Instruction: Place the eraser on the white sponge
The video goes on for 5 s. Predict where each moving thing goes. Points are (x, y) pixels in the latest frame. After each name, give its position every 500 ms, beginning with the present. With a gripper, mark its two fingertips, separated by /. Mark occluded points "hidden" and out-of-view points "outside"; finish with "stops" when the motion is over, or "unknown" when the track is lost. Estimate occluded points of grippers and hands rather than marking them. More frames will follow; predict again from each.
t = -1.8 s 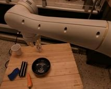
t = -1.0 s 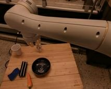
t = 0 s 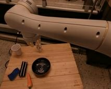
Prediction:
robot's right gripper: (31, 46)/(40, 43) (31, 47)/(39, 44) (25, 57)/(33, 54) (22, 65)/(28, 63) (16, 68)/(29, 64) (17, 67)/(31, 63) (17, 65)/(30, 61) (17, 63)/(29, 60) stops

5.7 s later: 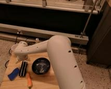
black eraser with white stripes: (23, 69) (23, 69) (23, 69) (23, 69) (23, 69) (23, 69) (24, 71) (21, 73) (16, 74) (11, 75) (13, 73)
robot's right gripper: (16, 63)/(29, 60) (16, 63)/(29, 60) (17, 63)/(29, 60) (16, 63)/(29, 59) (17, 63)/(29, 60) (18, 63)/(29, 61) (22, 66)/(26, 65) (24, 65)/(25, 65) (18, 67)/(19, 66) (11, 68)/(13, 67) (9, 69)/(18, 65)

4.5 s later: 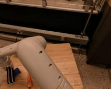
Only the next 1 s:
black eraser with white stripes: (11, 75) (13, 73) (15, 71)
robot's right gripper: (11, 68)/(13, 67) (9, 69)/(18, 65) (8, 68)/(21, 63)

